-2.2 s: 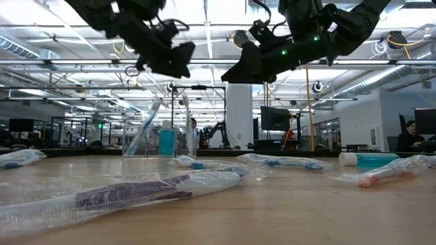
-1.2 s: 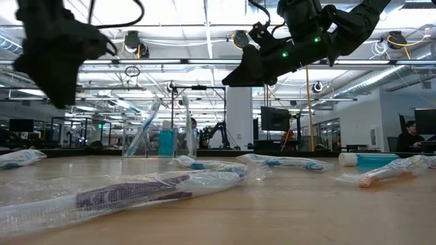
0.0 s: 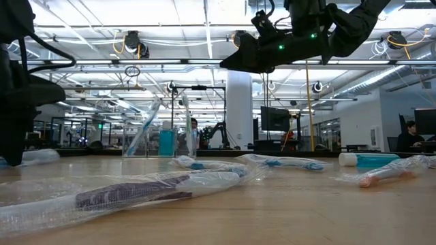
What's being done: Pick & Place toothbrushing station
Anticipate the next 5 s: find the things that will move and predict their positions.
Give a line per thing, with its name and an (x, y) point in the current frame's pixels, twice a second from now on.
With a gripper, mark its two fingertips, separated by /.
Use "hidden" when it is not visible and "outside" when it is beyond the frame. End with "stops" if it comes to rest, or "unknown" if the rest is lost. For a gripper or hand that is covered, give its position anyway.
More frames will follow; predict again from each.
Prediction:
wrapped light blue toothbrush: (20, 159) (72, 123) (93, 113) (114, 103) (135, 93) (138, 103) (138, 118) (138, 124) (140, 125) stops
wrapped green and white toothbrush: (189, 125) (189, 125) (189, 125) (189, 125) (189, 125) (189, 125) (189, 125) (189, 125) (183, 126) (176, 129) (176, 129)
robot's left gripper: (6, 172)/(16, 171) (93, 119)/(94, 118) (135, 66)/(136, 66) (159, 50)/(159, 50) (138, 88)/(139, 88) (142, 98)/(143, 98) (140, 115)/(143, 114) (139, 126)/(143, 125) (141, 120)/(145, 119) (138, 124)/(147, 121) (142, 115)/(152, 109)
robot's right gripper: (220, 65)/(227, 67) (220, 66)/(227, 69) (220, 66)/(227, 69) (220, 67)/(227, 69) (220, 67)/(227, 69) (221, 68)/(228, 70) (222, 70)/(229, 72) (222, 71)/(229, 73) (225, 87)/(232, 88) (226, 98)/(230, 102) (243, 124)/(247, 127)

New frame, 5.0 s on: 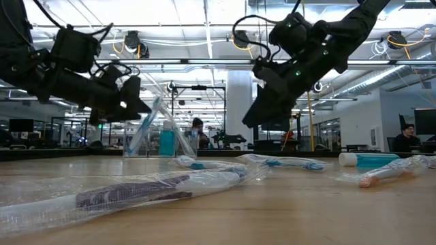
wrapped blue and white toothbrush: (283, 162) (283, 162) (279, 157) (275, 152) (271, 147) (221, 78) (203, 67) (187, 88) (185, 99) (171, 63) (168, 66)
robot's left gripper: (142, 115)/(152, 109) (155, 79)/(159, 68) (156, 79)/(159, 65) (154, 94)/(158, 81) (172, 68)/(173, 55) (180, 57)/(183, 46) (145, 39)/(153, 34) (141, 33)/(150, 30) (142, 40)/(151, 36) (150, 59)/(155, 52) (167, 65)/(171, 56)
robot's right gripper: (243, 124)/(247, 127) (259, 142)/(266, 146) (255, 158)/(262, 162) (250, 165)/(252, 167) (233, 134)/(233, 134) (207, 44)/(207, 44) (192, 45)/(192, 45) (183, 67)/(183, 67) (179, 79)/(179, 79) (162, 36)/(162, 36) (152, 29)/(152, 29)

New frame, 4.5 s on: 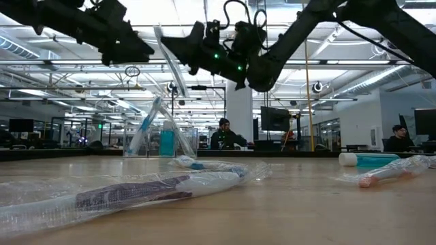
wrapped blue and white toothbrush: (171, 63) (168, 66) (165, 70) (161, 73) (156, 82) (171, 81) (185, 107) (187, 122) (185, 126) stops
robot's left gripper: (150, 59)/(155, 52) (167, 65)/(171, 56) (163, 62)/(165, 57) (162, 65)/(162, 64) (157, 74)/(158, 73) (168, 62)/(168, 62) (186, 96)/(187, 96) (188, 114)/(189, 114) (183, 102)/(189, 103) (175, 73)/(179, 73) (114, 73)/(117, 70)
robot's right gripper: (162, 36)/(162, 36) (152, 29)/(152, 29) (155, 40)/(155, 40) (151, 49)/(152, 51) (160, 59)/(159, 67) (225, 68)/(227, 70) (259, 49)/(260, 50) (258, 65)/(260, 68) stops

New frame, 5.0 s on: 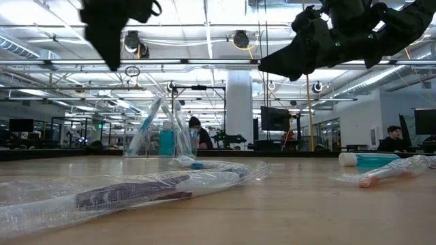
wrapped pale toothbrush: hidden hidden hidden hidden hidden hidden (112, 24) (152, 55) (155, 75) (139, 102) (134, 120)
robot's left gripper: (114, 73)/(117, 70) outside outside outside outside outside outside (166, 51)/(166, 51) (162, 65)/(162, 65) (148, 86)/(148, 85) (140, 109)/(141, 109)
robot's right gripper: (260, 62)/(258, 67) (257, 44)/(255, 47) (257, 44)/(255, 45) (257, 43)/(255, 44) (257, 43)/(255, 44) (257, 42)/(255, 43) (257, 41)/(255, 42) (257, 41)/(255, 42) (257, 39)/(255, 40) (256, 38)/(255, 39) (256, 35)/(255, 36)

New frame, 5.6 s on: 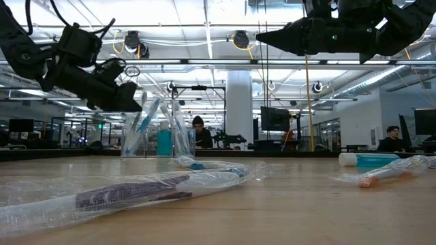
small blue mouthwash bottle: hidden hidden hidden hidden hidden hidden hidden hidden (74, 95) (139, 88) (162, 89)
robot's left gripper: (136, 109)/(143, 109) (154, 76)/(156, 71) (128, 93)/(110, 83) (48, 138)/(2, 121) outside outside outside outside (74, 108)/(53, 112) (146, 67)/(137, 71) (154, 92)/(147, 95)

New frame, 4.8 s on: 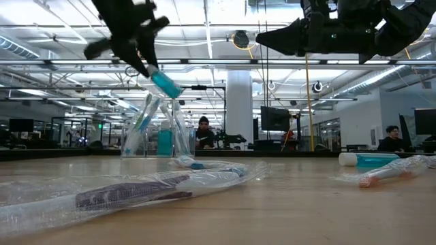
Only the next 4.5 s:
small blue mouthwash bottle: (163, 82) (160, 100) (156, 119) (153, 138) stops
small blue mouthwash bottle: (164, 139) (161, 137) (157, 135) (153, 133) (154, 136) stops
robot's left gripper: (157, 74)/(150, 78) (154, 91)/(148, 94) (148, 104)/(141, 107) (155, 120)/(148, 122) (166, 117)/(152, 120) (174, 82)/(165, 86) (155, 59)/(153, 55) (167, 85)/(164, 82) (167, 86)/(164, 83) (172, 81)/(169, 78)
robot's right gripper: (256, 36)/(255, 39) (256, 36)/(255, 38) (256, 38)/(255, 40) (256, 38)/(255, 40) (256, 41)/(255, 42) (257, 48)/(255, 49) (257, 51)/(256, 56) (258, 63)/(258, 67) (277, 68)/(276, 73) (348, 102)/(352, 113)

